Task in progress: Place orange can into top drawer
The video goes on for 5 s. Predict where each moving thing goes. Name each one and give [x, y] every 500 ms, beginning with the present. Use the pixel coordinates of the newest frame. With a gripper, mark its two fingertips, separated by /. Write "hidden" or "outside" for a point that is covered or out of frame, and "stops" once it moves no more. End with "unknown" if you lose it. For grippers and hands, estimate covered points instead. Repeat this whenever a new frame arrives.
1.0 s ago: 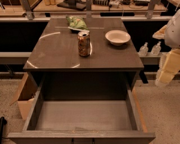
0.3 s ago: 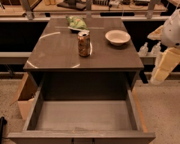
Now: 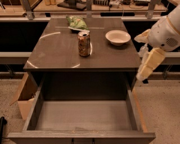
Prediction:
orange can: [84, 44] [84, 44] [84, 44] [84, 44] [84, 44] [84, 44] [84, 44] [84, 44] [84, 44] [84, 43] [86, 40]
robot gripper: [134, 39]/[139, 78] [122, 33]/[121, 70] [119, 25]/[113, 62] [115, 26]/[107, 59] [110, 27]/[102, 56] [106, 27]/[96, 53] [100, 28]/[89, 49] [94, 28]/[84, 48] [87, 30]/[79, 48] [84, 32]/[79, 43] [84, 28]/[82, 38]

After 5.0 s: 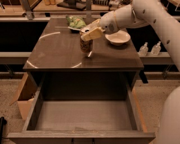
orange can: [86, 40] [94, 38] [100, 56] [103, 73] [102, 73] [98, 85] [95, 91] [91, 96] [87, 101] [86, 102] [85, 103]
robot gripper: [84, 28]/[82, 38] [91, 25]/[90, 36] [97, 42]/[97, 57] [100, 59]/[99, 76] [99, 59]/[99, 76] [96, 71]/[94, 88] [93, 79]/[90, 95] [89, 85]/[86, 99] [85, 90]/[82, 104] [85, 91]/[81, 105] [84, 92]/[80, 105]

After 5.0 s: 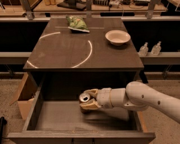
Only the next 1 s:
robot gripper: [84, 92]/[80, 105] [88, 91]/[83, 107] [99, 87]/[89, 112]

